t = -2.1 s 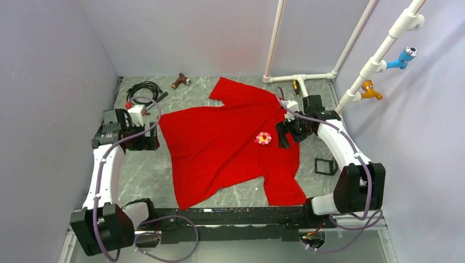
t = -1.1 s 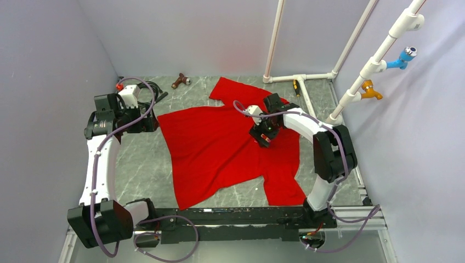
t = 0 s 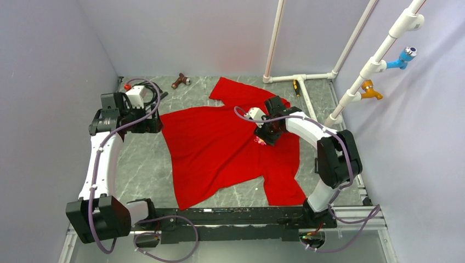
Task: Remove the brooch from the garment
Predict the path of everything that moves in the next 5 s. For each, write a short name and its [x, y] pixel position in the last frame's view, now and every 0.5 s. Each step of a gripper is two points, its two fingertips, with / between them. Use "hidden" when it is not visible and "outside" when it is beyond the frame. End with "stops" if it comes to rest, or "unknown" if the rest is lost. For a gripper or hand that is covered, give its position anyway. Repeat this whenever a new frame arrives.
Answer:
pink flower brooch: [262, 138] hidden [267, 136] [269, 136] [270, 136] [270, 138] [272, 140] [273, 141] [273, 142] [270, 142] [264, 145]
robot's left gripper: [143, 125]/[163, 125] [143, 124]/[163, 125] [145, 124]/[164, 125] [148, 124]/[167, 126] [154, 125]/[172, 128] [156, 126]/[174, 129] [164, 129]/[181, 134] [168, 133]/[185, 139] [179, 136]/[194, 143] [198, 145]/[208, 155] [219, 148]/[224, 159]
robot's right gripper: [267, 144]/[271, 135] [264, 144]/[267, 137] [267, 139]/[268, 138] [271, 139]/[271, 138] [270, 142]/[270, 141] [270, 146]/[270, 146] [270, 148]/[270, 148] [273, 148]/[273, 148] [275, 150]/[275, 150] [275, 150]/[275, 150] [264, 156]/[264, 156]

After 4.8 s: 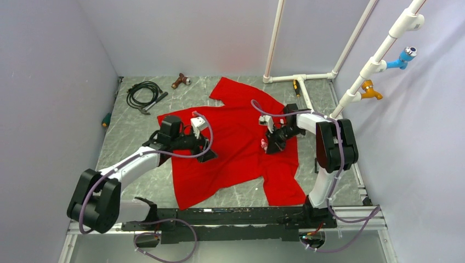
pink flower brooch: [264, 145] [262, 145] [259, 142] [257, 141] [258, 142] [258, 143] [258, 144] [258, 146] [259, 148] [259, 149] [257, 151]
robot's left gripper: [211, 144]/[218, 156] [234, 150]/[237, 158] [246, 145]/[248, 154] [244, 145]/[247, 156] [249, 148]/[251, 156] [256, 151]/[256, 151] [257, 153]/[257, 153] [257, 153]/[257, 153] [257, 153]/[257, 153] [254, 149]/[255, 158] [251, 132]/[251, 153]

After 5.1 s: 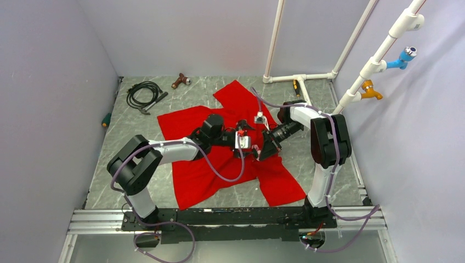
pink flower brooch: [256, 152] [256, 151] [254, 152] [254, 153] [255, 149] [253, 142] [252, 136] stops
robot's left gripper: [255, 131]/[255, 152] [255, 142]/[251, 160] [257, 143]/[252, 160] [256, 153]/[256, 155] [253, 148]/[253, 148] [248, 140]/[248, 140] [249, 137]/[249, 137] [249, 136]/[249, 136] [249, 136]/[249, 136] [245, 134]/[248, 139] [248, 138]/[248, 138]
robot's right gripper: [260, 160]/[260, 160] [260, 159]/[260, 159] [259, 160]/[259, 160] [260, 161]/[260, 161] [267, 146]/[267, 143] [263, 144]/[265, 141] [255, 144]/[258, 139] [254, 141]/[256, 138] stops

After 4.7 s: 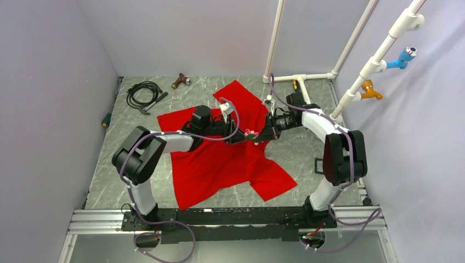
robot's left gripper: [246, 135]/[248, 139] [248, 137]/[248, 137] [248, 137]/[248, 137] [248, 137]/[248, 137] [245, 135]/[248, 139] [237, 135]/[240, 143] [245, 143]/[245, 146] stops
robot's right gripper: [256, 140]/[256, 140] [256, 141]/[257, 140] [255, 140]/[256, 139] [254, 137]/[255, 136] [254, 139]/[254, 139] [254, 139]/[254, 138] [254, 138]/[254, 137] [251, 137]/[252, 136] [247, 139]/[248, 139] [245, 137]/[245, 136] [244, 129]/[244, 129]

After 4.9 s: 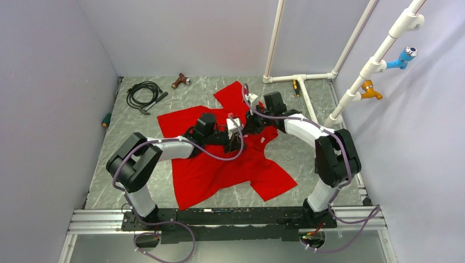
pink flower brooch: [246, 130] [245, 122] [243, 116] [235, 120] [231, 127] [230, 133] [231, 134] [232, 135] [232, 135] [231, 130] [226, 113]
robot's left gripper: [247, 147]/[247, 147] [239, 131]/[244, 147] [218, 114]/[226, 131] [222, 118]/[225, 130] [226, 120]/[228, 127] [230, 126]/[231, 129] [232, 133]/[232, 134] [233, 133]/[233, 134] [233, 133]/[233, 135] [232, 131]/[232, 131] [224, 111]/[224, 111]
robot's right gripper: [243, 131]/[244, 130] [250, 117]/[250, 116] [247, 115]/[247, 114] [237, 119]/[237, 118] [234, 127]/[234, 127] [233, 132]/[233, 131] [234, 134]/[234, 134] [235, 134]/[235, 133] [235, 134]/[235, 133] [237, 124]/[239, 118] [240, 105]/[245, 99]

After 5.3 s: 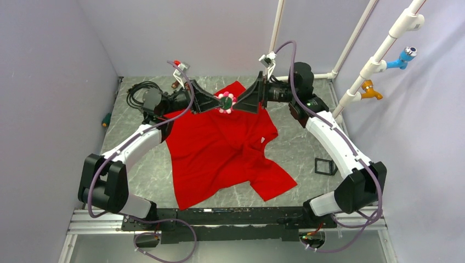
robot's right gripper: [233, 106]/[237, 98] [228, 108]/[230, 101] [225, 106]/[227, 100] [223, 106]/[224, 101] [224, 103]/[225, 99] [224, 103]/[225, 99] [225, 101]/[226, 98] stops

